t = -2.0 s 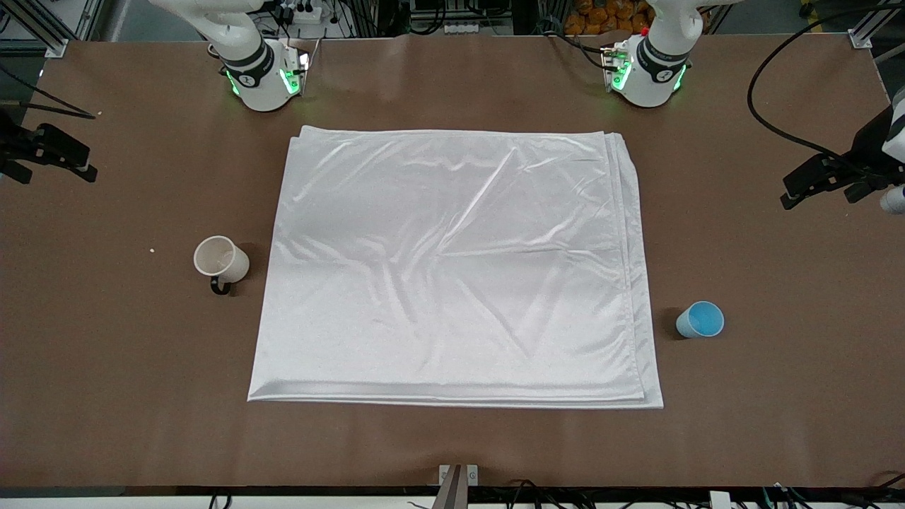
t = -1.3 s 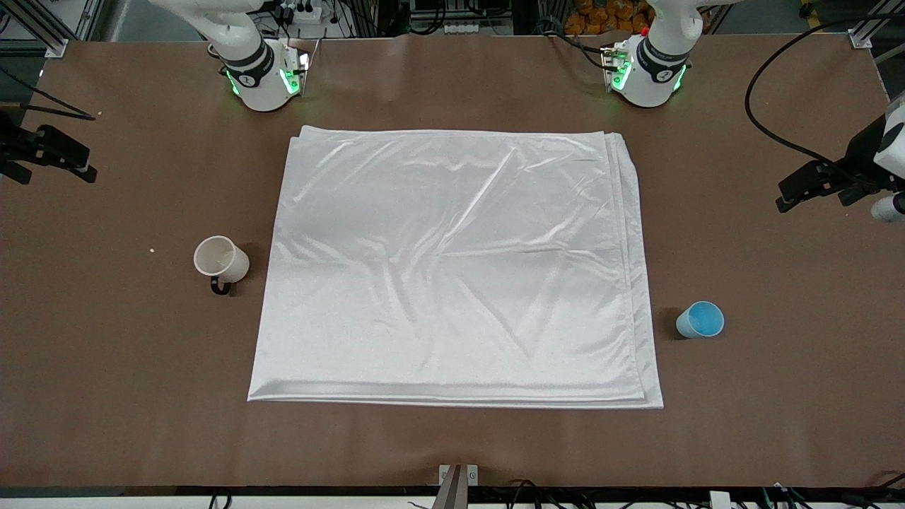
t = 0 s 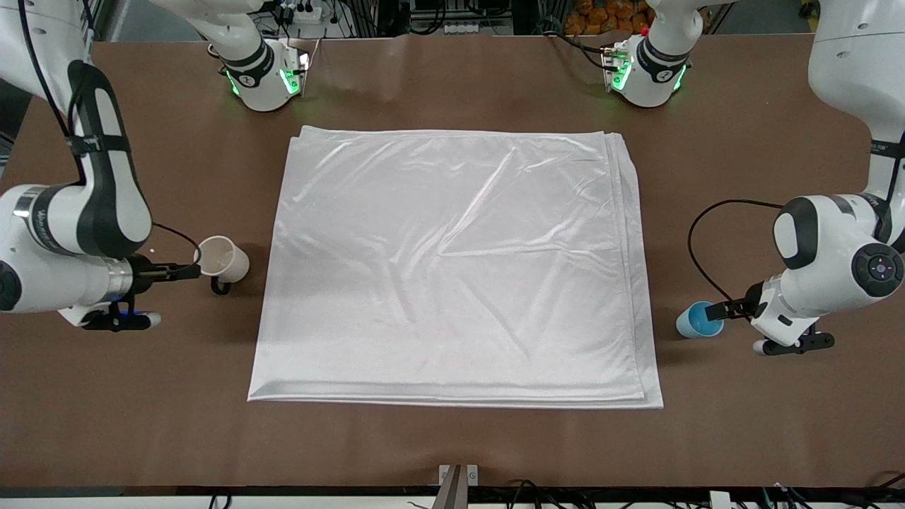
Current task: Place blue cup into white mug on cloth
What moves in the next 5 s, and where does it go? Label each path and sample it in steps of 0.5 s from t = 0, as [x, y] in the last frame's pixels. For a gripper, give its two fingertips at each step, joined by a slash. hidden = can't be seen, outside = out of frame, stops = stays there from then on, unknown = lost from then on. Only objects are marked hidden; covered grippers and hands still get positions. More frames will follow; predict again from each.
white mug with black handle: [221, 262] [221, 262] [221, 261] [223, 258] [225, 257] [235, 255] [271, 249] [323, 242] [363, 240] [401, 247] [438, 256]
blue cup: [700, 320] [700, 320] [700, 320] [700, 320] [701, 321] [705, 326] [698, 322] [668, 306] [613, 289] [562, 280] [548, 282]
robot's left gripper: [710, 317]/[750, 311] [705, 317]/[743, 310] [697, 321]/[732, 315] [705, 320]/[713, 319] [709, 321]/[710, 321] [715, 328]/[716, 328] [719, 331]/[721, 331] [685, 310]/[687, 310] [626, 293]/[628, 293] [568, 278]/[570, 278] [561, 283]/[562, 283]
robot's right gripper: [157, 270]/[197, 270] [186, 280]/[223, 278] [197, 278]/[233, 278] [214, 277]/[229, 276] [218, 277]/[225, 277] [228, 275]/[234, 275] [257, 270]/[264, 272] [307, 261]/[313, 264] [349, 258]/[355, 262] [381, 260]/[386, 265] [417, 265]/[421, 272]

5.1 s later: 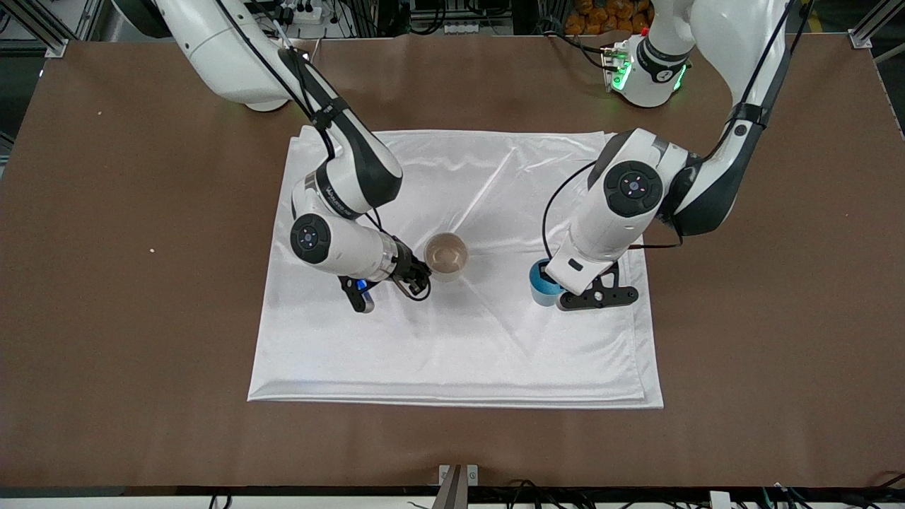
white mug with black handle: [445, 257] [465, 260] [468, 265] stops
blue cup: [547, 283] [544, 284] [519, 275] [495, 266] [482, 263] [470, 262] stops
robot's left gripper: [561, 284]/[563, 283] [558, 285]/[560, 285] [530, 272]/[532, 271] [509, 265]/[511, 265] [490, 259]/[492, 258] [481, 259]/[483, 259] [475, 260]/[488, 256] [472, 272]/[513, 260] [568, 269]/[621, 264] [655, 241]/[714, 233] [708, 238]/[768, 228]
robot's right gripper: [424, 267]/[428, 274] [444, 269]/[448, 275] [451, 277]/[455, 283] [442, 266]/[457, 292] [411, 257]/[433, 286] [376, 259]/[405, 281] [323, 261]/[358, 275] [289, 262]/[326, 270] [264, 251]/[302, 256] [217, 209]/[262, 212] [148, 204]/[198, 206]

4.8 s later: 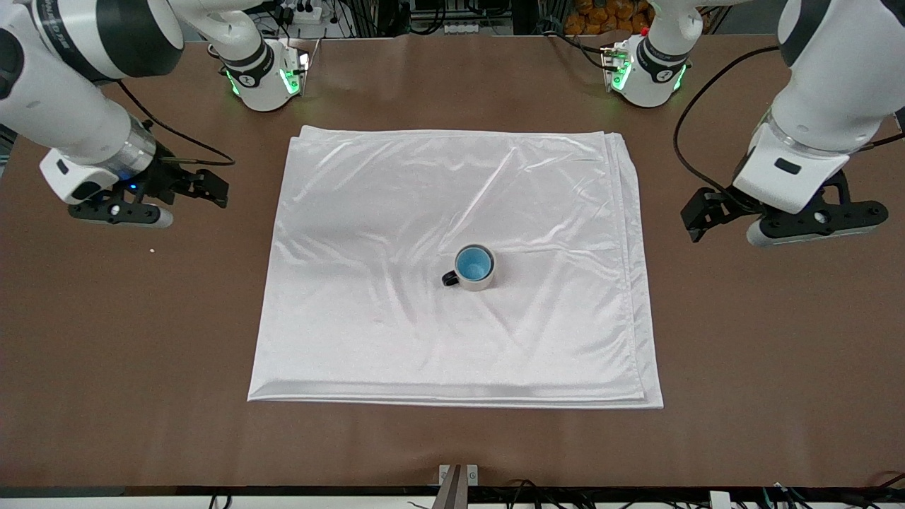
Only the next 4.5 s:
robot's left gripper: [695, 238]/[755, 230] [725, 234]/[780, 223] [751, 235]/[806, 223] [781, 236]/[838, 227] [782, 232]/[839, 223] [756, 224]/[815, 217] [772, 220]/[832, 216] [770, 219]/[830, 215] [772, 217]/[832, 212] [774, 212]/[834, 207]
robot's right gripper: [174, 199]/[223, 203] [98, 200]/[152, 200] [75, 193]/[131, 190] [62, 196]/[118, 195] [47, 188]/[106, 188] [33, 190]/[95, 190] [35, 193]/[94, 193] stops

